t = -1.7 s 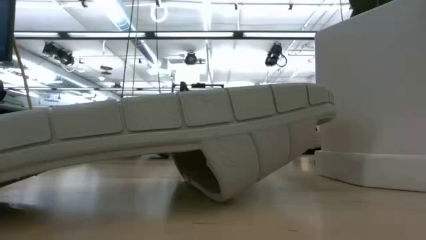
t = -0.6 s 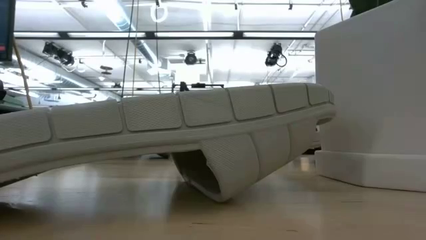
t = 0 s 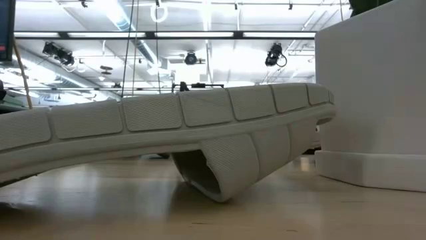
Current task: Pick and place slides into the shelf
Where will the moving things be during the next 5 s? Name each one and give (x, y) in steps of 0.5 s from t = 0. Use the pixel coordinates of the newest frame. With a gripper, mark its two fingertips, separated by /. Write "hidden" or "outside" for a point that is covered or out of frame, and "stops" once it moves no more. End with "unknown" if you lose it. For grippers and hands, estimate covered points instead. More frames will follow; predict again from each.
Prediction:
robot's right gripper: outside outside outside outside outside outside outside outside outside outside (415, 66)/(417, 70)

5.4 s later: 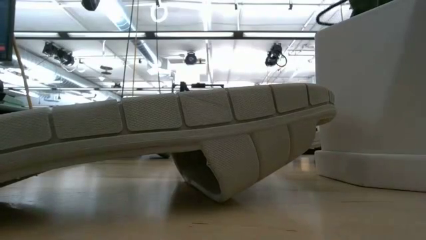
robot's right gripper: (400, 87)/(414, 101) (391, 89)/(400, 108) outside/(400, 82) (408, 79)/(395, 87) (395, 90)/(392, 96) (378, 84)/(384, 101) (373, 92)/(384, 111) (381, 107)/(388, 124) (380, 110)/(388, 127) (390, 127)/(399, 143) (379, 129)/(386, 142)

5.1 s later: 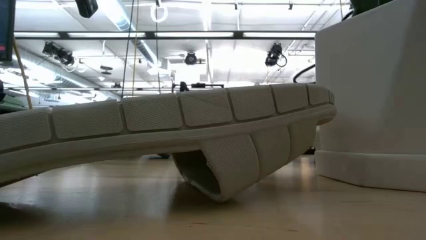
beige slide sandal: hidden hidden (300, 30) hidden hidden hidden hidden (258, 0) (258, 0) (256, 0) (247, 0)
robot's right gripper: (385, 132)/(387, 137) (354, 89)/(354, 91) (367, 30)/(367, 32) (306, 13)/(306, 15) outside outside outside outside outside outside outside

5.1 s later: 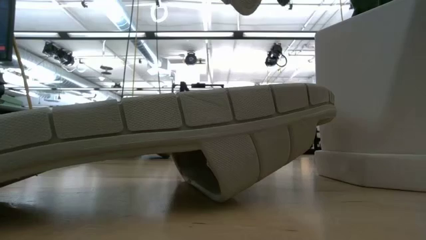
beige slide sandal: (245, 0) (242, 0) (244, 0) (249, 0) (255, 0) (274, 12) (290, 24) (304, 41) (309, 72) (308, 81) (308, 78)
robot's left gripper: outside outside outside outside outside outside (294, 9)/(296, 12) (313, 24)/(313, 29) (321, 56)/(321, 61) (312, 60)/(312, 65) (311, 58)/(311, 63)

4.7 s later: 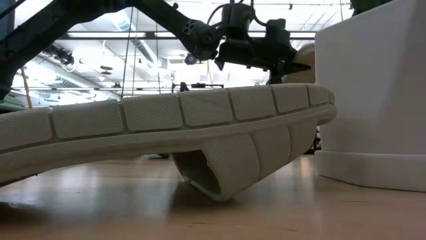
beige slide sandal: (306, 80) (310, 77) (315, 84) (317, 82) (320, 87) (322, 92) (322, 92) (322, 92) (322, 94) stops
robot's left gripper: (310, 61)/(310, 66) (317, 54)/(317, 60) (326, 62)/(326, 67) (326, 55)/(327, 61) (327, 58)/(328, 64) (327, 67)/(327, 72) (323, 71)/(324, 76) (323, 70)/(325, 77) (325, 69)/(328, 81) (324, 77)/(328, 91) (322, 78)/(326, 92)

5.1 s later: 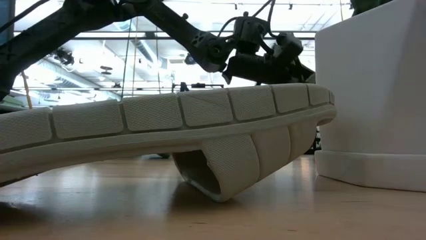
robot's left gripper: (321, 78)/(325, 92) (320, 79)/(324, 93) (324, 78)/(327, 95) (327, 76)/(329, 96) (341, 64)/(345, 85) (330, 48)/(333, 67) (298, 44)/(302, 52) (232, 55)/(232, 46) (172, 71)/(167, 55) (156, 86)/(155, 64) (156, 96)/(159, 67)

